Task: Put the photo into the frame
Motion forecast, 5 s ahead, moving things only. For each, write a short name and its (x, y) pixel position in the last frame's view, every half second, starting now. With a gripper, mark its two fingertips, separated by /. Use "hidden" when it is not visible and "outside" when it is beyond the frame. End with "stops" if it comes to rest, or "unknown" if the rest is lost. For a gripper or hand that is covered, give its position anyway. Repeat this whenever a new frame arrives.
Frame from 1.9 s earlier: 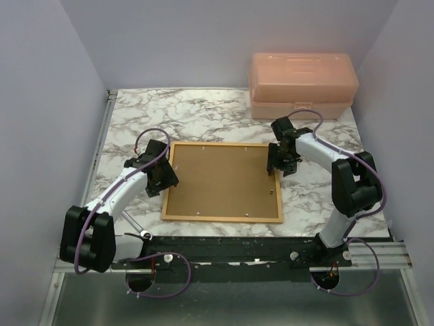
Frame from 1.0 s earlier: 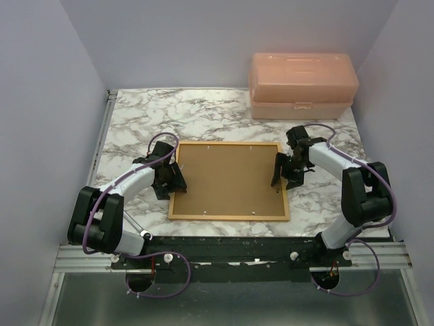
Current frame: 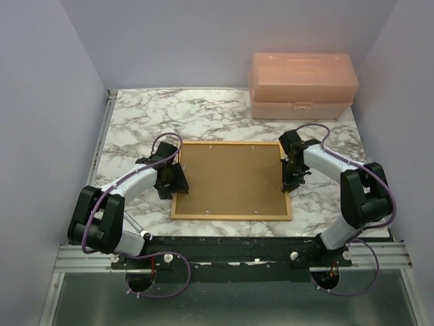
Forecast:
orange wooden picture frame with photo: (232, 180) (241, 185) (241, 186) (239, 184) (239, 184) (239, 183) stops
robot's left gripper: (174, 197)/(188, 191) (184, 205)/(198, 200) (183, 207)/(199, 201) (180, 187)/(196, 181) (180, 179)/(194, 174) (184, 174)/(187, 173) (179, 175)/(191, 172) (180, 172)/(194, 168) (182, 171)/(190, 168) stops
robot's right gripper: (287, 190)/(288, 190) (284, 192)/(299, 195) (280, 189)/(299, 194) (277, 187)/(297, 193) (277, 187)/(296, 193) stops

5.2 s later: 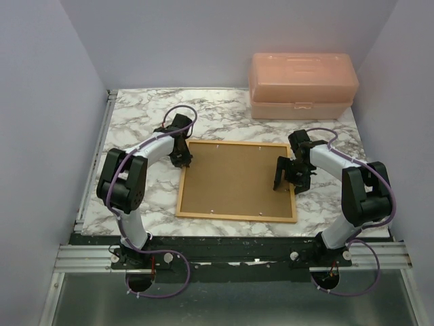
orange wooden picture frame with photo: (237, 180) (236, 180) (224, 177) (207, 170) (207, 170) (207, 169) (205, 167) (202, 164) (198, 161) (192, 160) (185, 166)
robot's left gripper: (183, 167)/(186, 166) (177, 169)/(192, 164) (169, 164)/(190, 159) (185, 180)/(207, 177) (197, 185)/(220, 186) (195, 182)/(219, 188) (204, 182)/(225, 199) (208, 185)/(223, 207) (209, 180)/(216, 191) (206, 178)/(210, 185) (200, 176)/(204, 182)
robot's right gripper: (274, 188)/(293, 193) (274, 188)/(292, 194) (261, 185)/(281, 192) (244, 180)/(264, 184) (255, 201)/(270, 205) (258, 202)/(258, 202) (260, 194)/(261, 194) (259, 184)/(260, 185) (258, 184)/(259, 184) (250, 152)/(267, 153) (268, 149)/(287, 131)

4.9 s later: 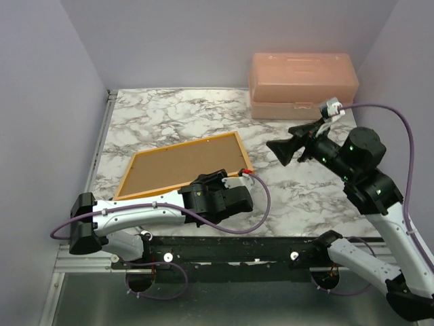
orange wooden picture frame with photo: (186, 166) (182, 166) (180, 171) (177, 175) (179, 174) (190, 166) (201, 161) (210, 170) (214, 177) stops
robot's left gripper: (201, 176)/(206, 183) (196, 177)/(201, 183) (198, 177)/(203, 184) (196, 176)/(200, 183) (192, 156)/(217, 179) (201, 154)/(229, 172) (200, 187)/(222, 191) (190, 203)/(209, 197) (187, 213)/(207, 205) (178, 196)/(198, 189) (181, 186)/(201, 179)
robot's right gripper: (267, 141)/(287, 128) (260, 179)/(269, 148) (245, 182)/(243, 157) (235, 175)/(234, 169) (236, 175)/(235, 168) (239, 157)/(241, 152) (255, 159)/(259, 158) (265, 172)/(272, 176) (268, 175)/(285, 182) (269, 183)/(287, 191) (257, 192)/(269, 197)

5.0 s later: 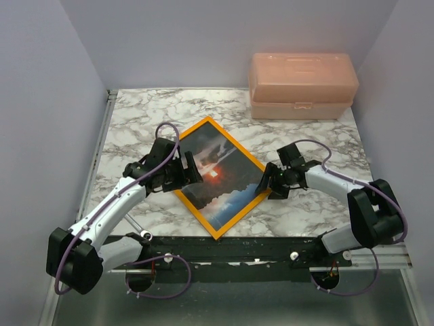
orange wooden picture frame with photo: (214, 177) (210, 179) (215, 175) (216, 175) (217, 175) (217, 175) (216, 178) (221, 183) (227, 188) (226, 188) (223, 188)
robot's left gripper: (181, 186)/(201, 179) (177, 186)/(197, 179) (168, 186)/(189, 179) (149, 185)/(172, 178) (150, 183)/(173, 177) (155, 184)/(178, 179) (165, 214)/(187, 211) (197, 241)/(220, 240) (219, 233)/(238, 233) (211, 194)/(225, 190) (193, 178)/(209, 173)
robot's right gripper: (257, 191)/(269, 197) (261, 185)/(263, 186) (271, 169)/(273, 169) (270, 167)/(288, 169) (258, 188)/(275, 194) (253, 186)/(270, 194) (249, 163)/(266, 168) (247, 149)/(264, 152) (253, 151)/(273, 154) (262, 176)/(283, 182) (256, 197)/(277, 204)

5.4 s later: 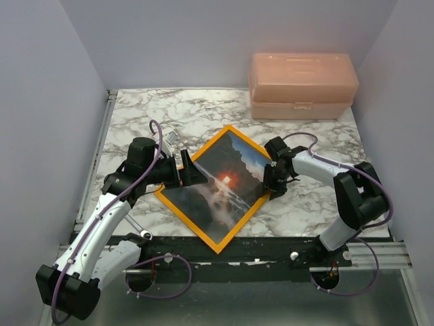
orange wooden picture frame with photo: (220, 187) (225, 190) (228, 192) (228, 192) (231, 180) stops
robot's left gripper: (190, 182)/(207, 179) (183, 189)/(202, 185) (171, 204)/(193, 197) (183, 198)/(201, 190) (189, 186)/(206, 177) (184, 182)/(203, 173) (154, 162)/(177, 156) (132, 173)/(157, 168) (121, 152)/(145, 147) (123, 150)/(148, 147) (127, 152)/(151, 149)
robot's right gripper: (263, 196)/(270, 197) (267, 176)/(271, 176) (263, 176)/(283, 178) (253, 183)/(270, 190) (256, 167)/(272, 176) (257, 166)/(275, 175) (277, 158)/(298, 165) (295, 162)/(316, 167) (296, 156)/(316, 161) (297, 148)/(318, 152) (296, 146)/(318, 150)

